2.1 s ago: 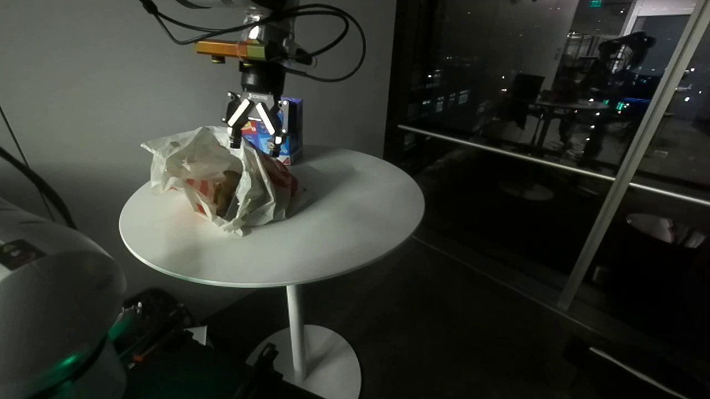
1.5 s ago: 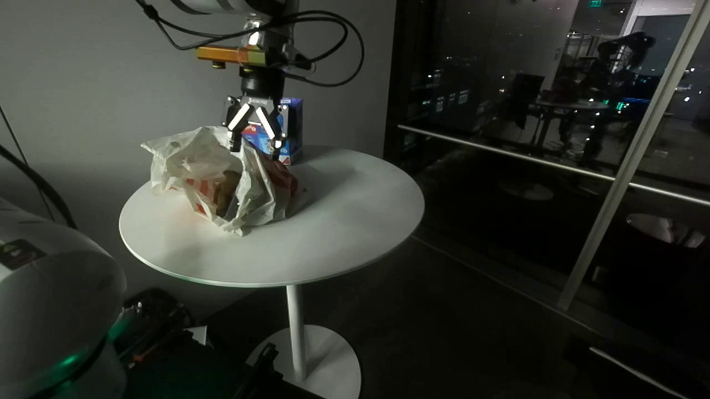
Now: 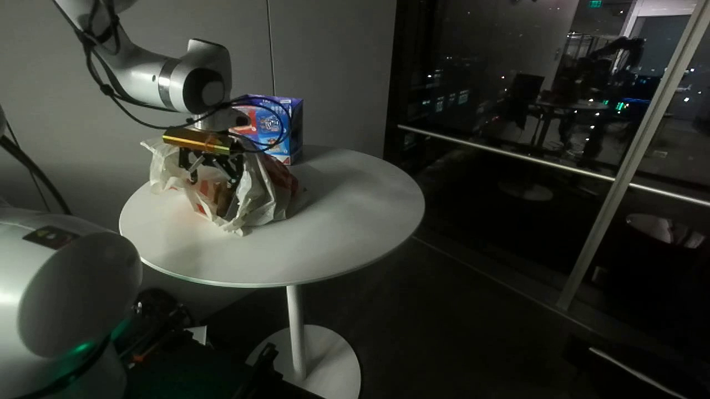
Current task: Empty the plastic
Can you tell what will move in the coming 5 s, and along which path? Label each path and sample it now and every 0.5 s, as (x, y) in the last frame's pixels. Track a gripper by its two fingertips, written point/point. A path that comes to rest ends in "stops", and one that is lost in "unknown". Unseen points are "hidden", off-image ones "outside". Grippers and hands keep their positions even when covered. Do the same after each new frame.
white and red plastic bag: (226, 181) (230, 181) (235, 182) (235, 184) (234, 184) (227, 190) (225, 194) (227, 197) (229, 198) (230, 198) (237, 199)
brown plush moose: (230, 193) (231, 194) (233, 196) (234, 197) (232, 195) (223, 191) (210, 197) (197, 207) (192, 210) (217, 200) (247, 192)
dark gray rectangular eraser: (237, 207) (239, 207) (242, 207) (242, 207) (243, 206) (238, 207) (230, 215) (220, 228) (216, 239) (227, 240) (234, 245)
gripper: (230, 190)/(197, 184) (242, 190)/(211, 192) (242, 192)/(228, 195) (238, 204)/(234, 205) (239, 191)/(235, 191) (237, 182)/(232, 182) (219, 185)/(213, 185) (198, 197)/(192, 195) (198, 199)/(192, 197) (218, 186)/(213, 185) (255, 180)/(251, 180)

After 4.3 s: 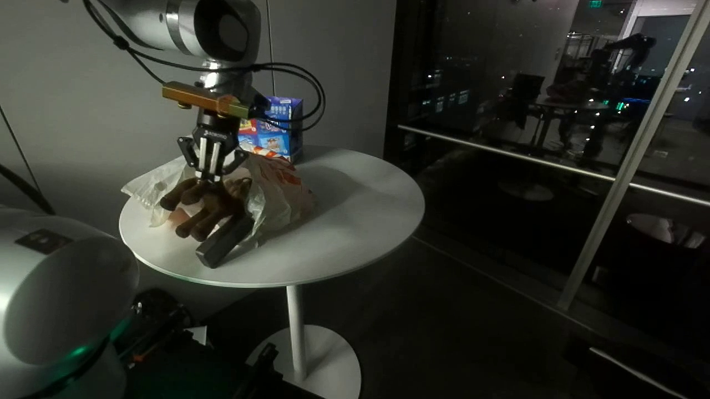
white and red plastic bag: (229, 198) (232, 198) (250, 200) (260, 204) (267, 203) (265, 202) (262, 202) (260, 203) (258, 204) (263, 201) (265, 194)
brown plush moose: (207, 204) (237, 193) (267, 196) (287, 213) (285, 216) (278, 216) (274, 217) (272, 217) (270, 218) (274, 217) (273, 213)
dark gray rectangular eraser: (225, 239) (230, 243) (240, 249) (242, 252) stops
gripper: (212, 193)/(206, 192) (246, 180)/(241, 179) (282, 182)/(278, 182) (294, 211)/(292, 211) (290, 206)/(279, 208) (292, 193)/(268, 196) (282, 188)/(254, 186) (256, 196)/(225, 194) (249, 193)/(215, 196) (269, 204)/(239, 216) (275, 171)/(248, 186)

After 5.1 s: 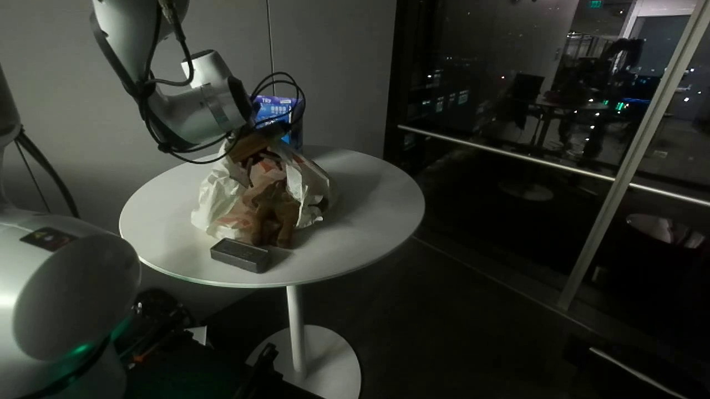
white and red plastic bag: (265, 192) (268, 194) (267, 195) (266, 196) (266, 193) (277, 196) (305, 214) (312, 219) stops
brown plush moose: (272, 212) (275, 214) (277, 215) (278, 218) (275, 219) (272, 223) (272, 237) stops
dark gray rectangular eraser: (241, 255) (241, 255) (241, 255) (241, 255) (240, 255) (236, 257) (225, 260) stops
red plush radish with green leaves: hidden hidden hidden (277, 193) (274, 187) (267, 182) (256, 182) (247, 185) (230, 174) (209, 156) (203, 165)
gripper: (278, 169)/(252, 185) (293, 174)/(270, 192) (292, 190)/(277, 201) (285, 194)/(281, 196) (280, 186)/(277, 188) (276, 175)/(273, 177) (267, 174)/(263, 176) (265, 180)/(260, 181) (235, 168)/(231, 169) (216, 148)/(212, 149) (209, 158)/(205, 160)

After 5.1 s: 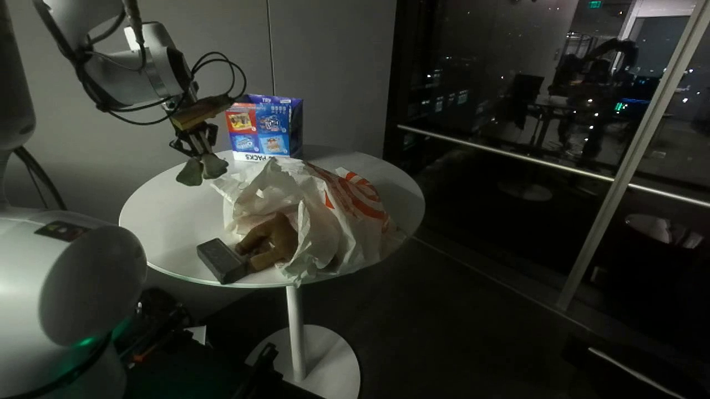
white and red plastic bag: (311, 216) (311, 216) (311, 216) (311, 216) (311, 217) (311, 217) (314, 219) (318, 220) (322, 222) (323, 229) (324, 236)
brown plush moose: (272, 241) (272, 241) (272, 241) (272, 241) (272, 241) (272, 241) (271, 242) (271, 244) (271, 246) (270, 254) (270, 263)
red plush radish with green leaves: (203, 167) (202, 194) stops
gripper: (209, 161)/(205, 164) (218, 161)/(198, 172) (234, 149)/(202, 159) (258, 146)/(224, 155) (262, 151)/(227, 160) (272, 167)/(237, 176) (283, 189)/(243, 197) (298, 209)/(258, 217) (312, 223)/(274, 230) (301, 256)/(268, 259) (291, 268)/(275, 270)

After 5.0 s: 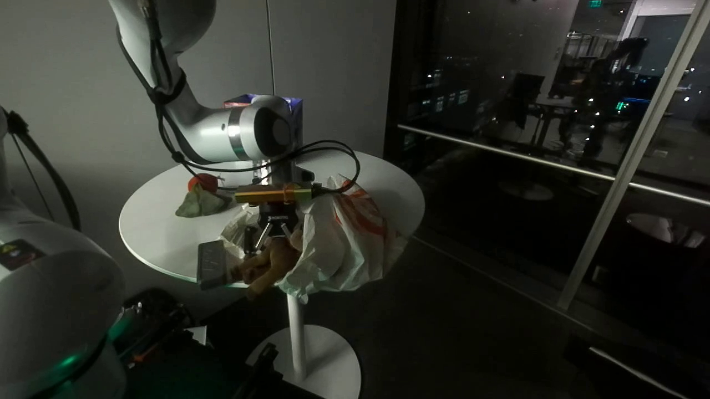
white and red plastic bag: (324, 236) (322, 211) (317, 194) (312, 180) (308, 161) (318, 169) (327, 192) stops
brown plush moose: (270, 263) (271, 228) (280, 207) (282, 189) (286, 174) (293, 185) (288, 211) (284, 217) stops
gripper: (291, 268)/(275, 270) (284, 226)/(279, 227) (293, 206)/(289, 208) (292, 185)/(287, 187) (291, 166)/(287, 168) (304, 166)/(299, 169) (287, 207)/(263, 215) (302, 184)/(271, 200) (302, 195)/(269, 210) (295, 197)/(262, 210) (294, 202)/(268, 212)

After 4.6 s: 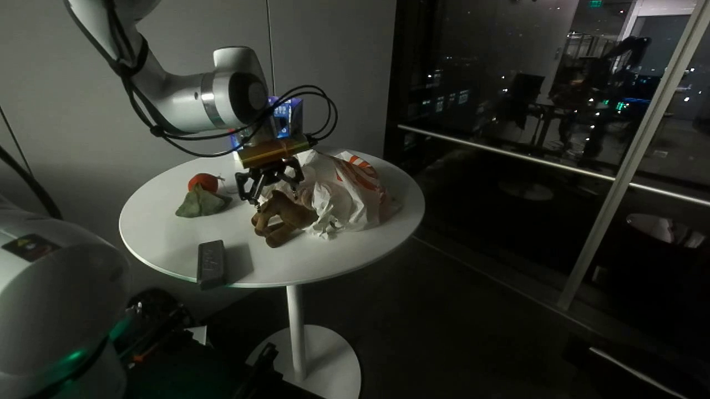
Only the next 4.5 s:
brown plush moose: (284, 217) (284, 217) (280, 211) (275, 203) (238, 194) (202, 195) (171, 214) (164, 229) stops
gripper: (295, 199)/(261, 211) (293, 203)/(271, 212) (286, 208)/(279, 210) (277, 195)/(271, 197) (245, 179)/(240, 182) (198, 181)/(193, 183) (170, 201)/(158, 205) (195, 187)/(169, 191) (220, 170)/(185, 175) unknown

